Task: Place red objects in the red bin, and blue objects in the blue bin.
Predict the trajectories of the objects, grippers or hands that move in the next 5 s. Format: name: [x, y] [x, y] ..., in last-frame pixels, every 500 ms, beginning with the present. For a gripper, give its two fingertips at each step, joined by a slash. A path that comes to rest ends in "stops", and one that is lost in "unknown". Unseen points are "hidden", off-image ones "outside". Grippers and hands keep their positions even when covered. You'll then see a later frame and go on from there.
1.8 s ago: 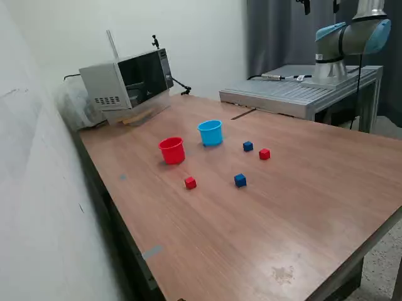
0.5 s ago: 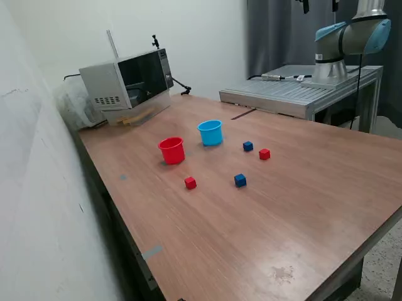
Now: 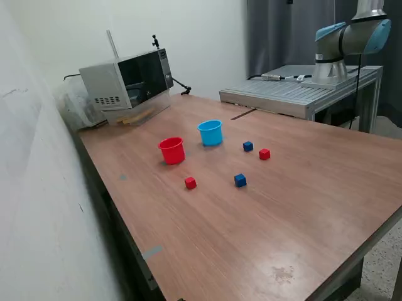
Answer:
blue cube: [248, 146] [248, 146] [248, 146] [248, 146] [248, 146] [248, 146] [248, 146] [248, 146] [248, 146] [246, 132] [230, 116]
gripper: [291, 4]/outside [274, 28]/[295, 24] [250, 87]/[264, 91] [248, 114]/[260, 121] [248, 122]/[261, 129] [246, 130]/[259, 138] [244, 135]/[257, 144] [239, 137]/[252, 146] [247, 146]/[247, 146] [248, 136]/[248, 136] [236, 107]/[236, 107]

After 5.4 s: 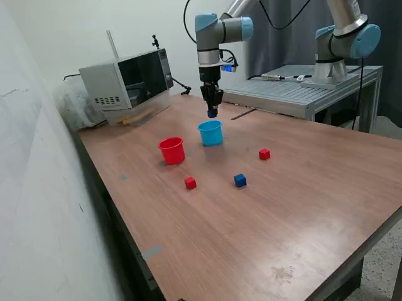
gripper: [213, 114]/[213, 114] [208, 118]/[208, 118] [210, 100]/[221, 104] [261, 63]/[284, 60] [275, 55]/[304, 51] [249, 116]/[272, 124] [231, 155]/[248, 167] [229, 164]/[245, 178] [234, 166]/[251, 180] [242, 177]/[242, 177] [243, 177]/[243, 177]

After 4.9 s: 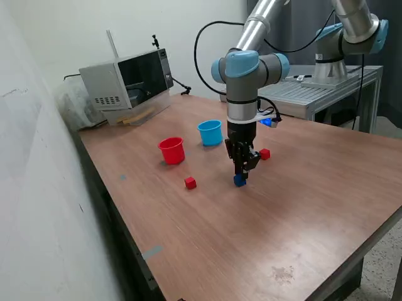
blue cube: [240, 181] [237, 172] [238, 181] [239, 187] [239, 187] [239, 187] [239, 187] [239, 187] [239, 187] [239, 187] [239, 176]
gripper: [243, 177]/[243, 177] [239, 168]/[239, 168] [231, 137]/[231, 137] [217, 120]/[217, 120] [240, 131]/[240, 131] [225, 144]/[250, 152] [224, 158]/[251, 165] [224, 166]/[251, 173] [227, 178]/[254, 185] [239, 189]/[239, 189] [240, 180]/[240, 180]

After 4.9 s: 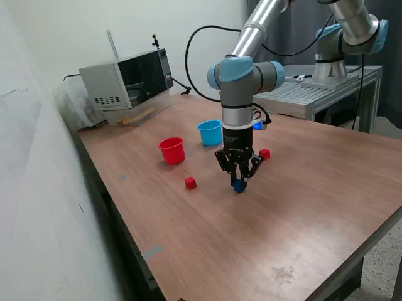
blue cube: [239, 186] [240, 139] [215, 116] [208, 114] [210, 115] [211, 115] hidden hidden hidden hidden hidden
gripper: [240, 186]/[240, 186] [240, 139]/[240, 139] [213, 117]/[213, 117] [207, 115]/[207, 115] [209, 116]/[209, 116] [211, 117]/[211, 117] [209, 103]/[221, 108] [245, 74]/[264, 76] [263, 89]/[286, 92] [261, 131]/[282, 137] [261, 142]/[282, 149]

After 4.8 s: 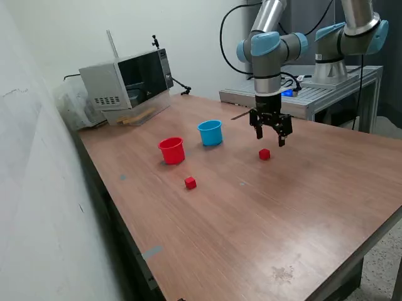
red cube: [264, 154] [264, 154] [264, 154] [263, 153] [258, 115] [215, 104] [177, 119] hidden hidden hidden hidden
gripper: [261, 139]/[282, 146] [259, 147]/[279, 154] [254, 150]/[273, 157] [263, 155]/[263, 155] [261, 119]/[261, 119] [220, 104]/[220, 104] [172, 123]/[172, 123] [168, 133]/[168, 133] [165, 128]/[170, 133] [171, 101]/[181, 107] [201, 53]/[220, 55]

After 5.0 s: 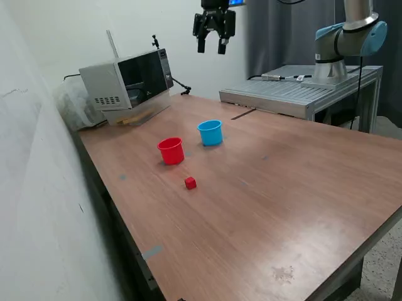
red cube: [190, 183] [190, 183] [190, 183] [190, 183] [190, 183] [190, 183] [190, 183] [189, 177] [183, 148] [173, 130] [164, 125]
gripper: [201, 53]/[220, 55] [209, 49]/[231, 49] [193, 115]/[213, 120] [195, 160]/[213, 169] [189, 168]/[206, 179] [184, 171]/[199, 183] [183, 174]/[197, 186] [190, 185]/[190, 185] [189, 143]/[189, 143] [181, 114]/[181, 114] [162, 130]/[162, 130]

